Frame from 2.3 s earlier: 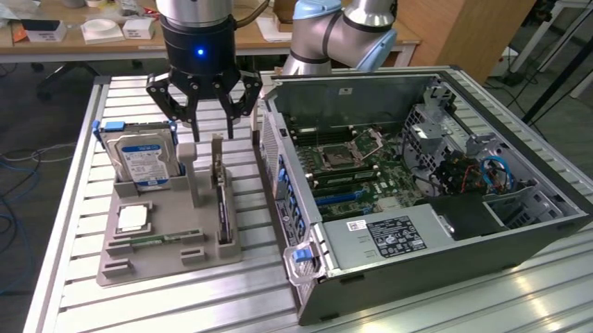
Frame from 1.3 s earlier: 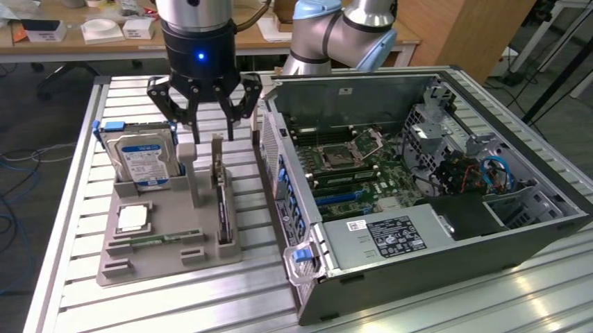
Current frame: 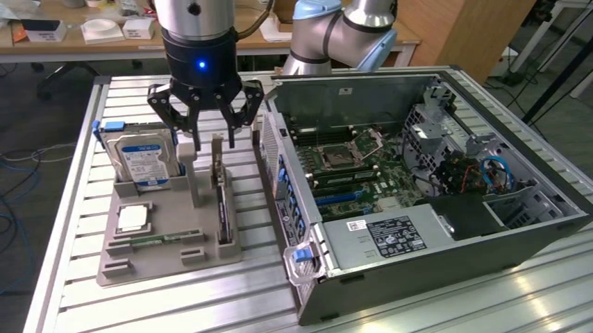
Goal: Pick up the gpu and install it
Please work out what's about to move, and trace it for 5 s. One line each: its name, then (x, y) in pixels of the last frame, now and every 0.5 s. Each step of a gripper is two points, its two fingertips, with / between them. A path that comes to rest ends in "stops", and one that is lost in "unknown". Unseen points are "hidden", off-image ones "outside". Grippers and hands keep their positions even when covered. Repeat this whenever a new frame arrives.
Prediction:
gripper: (230, 146)/(200, 149) (231, 149)/(200, 151) (231, 150)/(200, 153) (231, 152)/(201, 155) (231, 153)/(201, 155) (231, 153)/(201, 156) (231, 155)/(201, 158) (232, 157)/(202, 160) (232, 159)/(202, 162) stops

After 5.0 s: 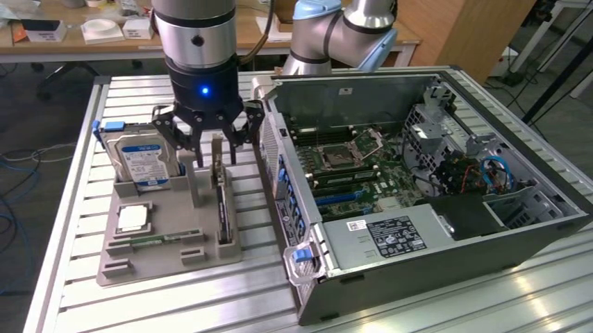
gripper: (232, 163)/(203, 165) (232, 165)/(203, 167) (232, 167)/(203, 170) (233, 170)/(203, 173) (233, 172)/(204, 175) (234, 174)/(204, 177) (234, 176)/(204, 179) (234, 178)/(205, 181) (234, 181)/(205, 184) stops

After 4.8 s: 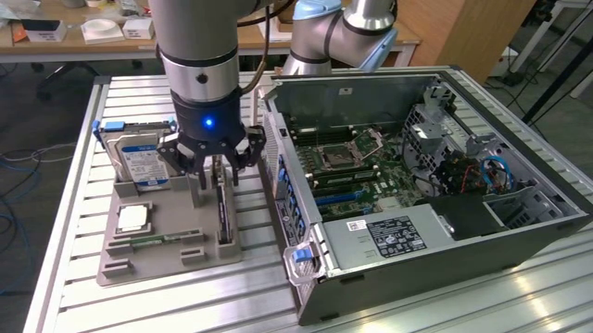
gripper: (234, 184)/(206, 187) (235, 186)/(206, 190) (235, 188)/(206, 192) (235, 191)/(207, 194) (235, 194)/(207, 198) (235, 197)/(208, 201) stops

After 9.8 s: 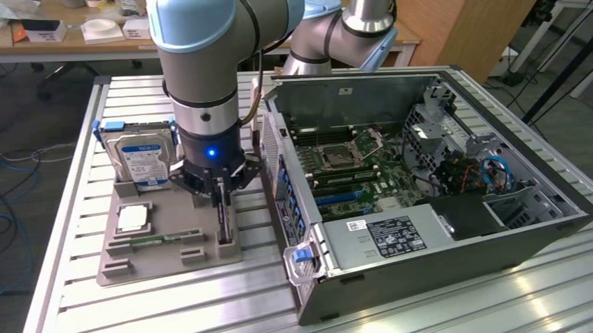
graphics card: (221, 195) (221, 195) (221, 194) (221, 192) (221, 190) (221, 188) (221, 186) (220, 184) (220, 181) stops
gripper: (227, 203)/(217, 205) (227, 203)/(217, 204) (227, 202)/(217, 203) (227, 200)/(217, 201) (226, 198)/(216, 199) (226, 196)/(216, 197) (226, 194)/(216, 195) (226, 191)/(215, 193) (226, 189)/(215, 190) stops

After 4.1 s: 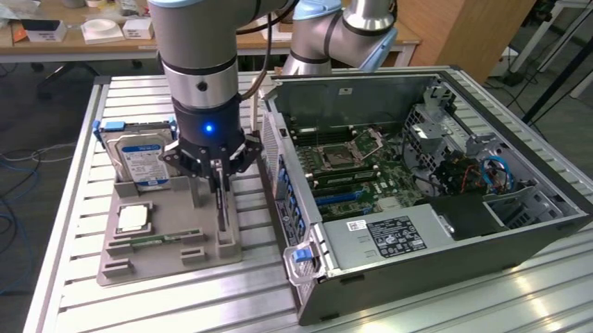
graphics card: (220, 180) (219, 179) (219, 178) (219, 177) (219, 175) (219, 173) (218, 169) (218, 165) (218, 161) (217, 157) (217, 153)
gripper: (226, 188)/(215, 190) (225, 186)/(215, 188) (225, 186)/(215, 188) (225, 186)/(215, 188) (225, 185)/(215, 186) (225, 182)/(214, 183) (225, 177)/(214, 179) (224, 174)/(213, 175) (224, 171)/(213, 172) (224, 168)/(212, 169) (223, 164)/(212, 165)

